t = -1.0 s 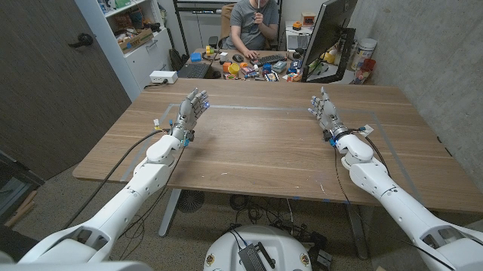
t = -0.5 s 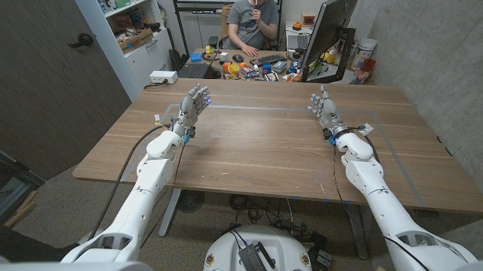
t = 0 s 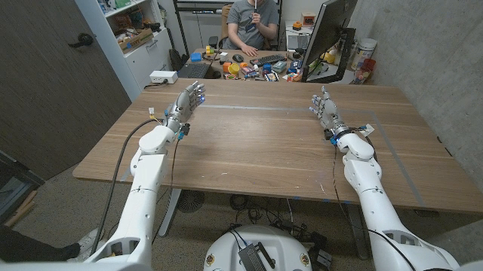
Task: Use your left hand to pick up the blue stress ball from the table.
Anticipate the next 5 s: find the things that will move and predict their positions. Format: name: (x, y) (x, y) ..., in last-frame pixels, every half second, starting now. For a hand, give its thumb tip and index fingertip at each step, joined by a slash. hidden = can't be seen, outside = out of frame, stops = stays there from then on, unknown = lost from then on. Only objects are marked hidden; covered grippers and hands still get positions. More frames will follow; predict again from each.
left robot hand: (196, 83)/(203, 85) (188, 86)/(194, 81) (181, 87)/(192, 82) (179, 88)/(190, 84) (174, 88)/(185, 86) (170, 89)/(179, 89) (169, 88)/(178, 90) (170, 87)/(177, 90) (176, 88)/(182, 91) (183, 90)/(189, 94) (185, 93)/(191, 98)
right robot hand: (323, 87)/(314, 96) (323, 87)/(314, 96) (323, 87)/(314, 96) (322, 86)/(314, 95) (325, 82)/(317, 91) (328, 78)/(319, 87) (327, 77)/(318, 86) (325, 77)/(317, 86) (323, 75)/(315, 85) stops

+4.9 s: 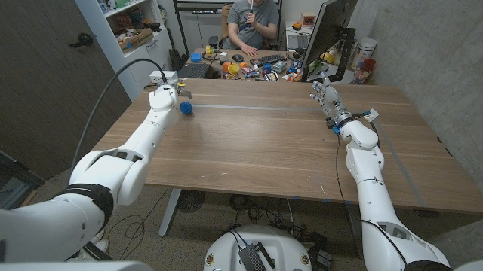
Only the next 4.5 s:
blue stress ball: (186, 108) (186, 108) (186, 108) (186, 108) (185, 109) hidden hidden (183, 105) (181, 83) (178, 51)
left robot hand: (185, 93)/(191, 97) (186, 96)/(192, 101) (186, 101)/(195, 105) (181, 107)/(194, 111) (179, 111)/(192, 114) (178, 112)/(190, 115) (177, 112)/(189, 115) (177, 108)/(186, 111) (174, 85)/(185, 88) (172, 53)/(183, 56)
right robot hand: (322, 73)/(314, 83) (323, 73)/(314, 83) (324, 73)/(315, 83) (324, 73)/(315, 83) (323, 74)/(315, 83) (327, 75)/(318, 84) (331, 75)/(321, 85) (332, 75)/(322, 84) stops

